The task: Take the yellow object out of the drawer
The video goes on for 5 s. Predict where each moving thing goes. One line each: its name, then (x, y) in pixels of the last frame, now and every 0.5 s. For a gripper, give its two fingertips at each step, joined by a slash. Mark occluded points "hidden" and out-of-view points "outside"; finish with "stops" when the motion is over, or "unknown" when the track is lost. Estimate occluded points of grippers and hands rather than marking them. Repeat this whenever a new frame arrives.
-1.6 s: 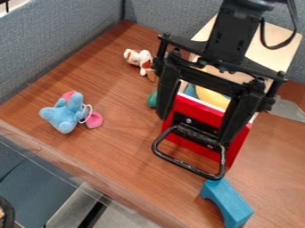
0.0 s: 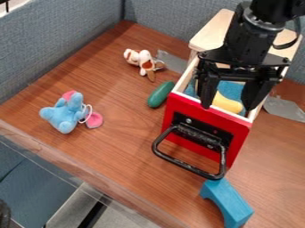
yellow toy banana: (217, 99) (217, 99) (217, 99) (217, 99) (217, 99) (213, 100) (223, 92) (241, 68) (220, 56) (183, 50) (148, 56)
black robot gripper: (205, 108)/(248, 110) (204, 103)/(243, 103) (202, 99)/(239, 97) (201, 97)/(235, 93) (201, 103)/(234, 99) (204, 106)/(225, 104) (214, 98)/(236, 95) (232, 77)/(258, 72) (209, 64)/(235, 59) (172, 57)/(197, 52) (137, 63)/(160, 58)

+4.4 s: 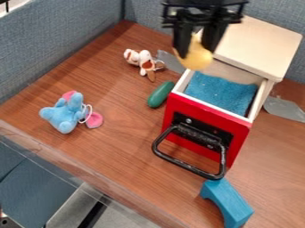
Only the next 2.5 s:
yellow toy banana: (193, 49) (150, 54) (137, 66) (137, 90) (130, 102) (126, 109)
black robot gripper: (182, 57)/(208, 51) (139, 61)/(163, 56) (128, 73)/(149, 67) (128, 96)/(148, 92) (122, 108)/(141, 104) (117, 115)/(138, 112)

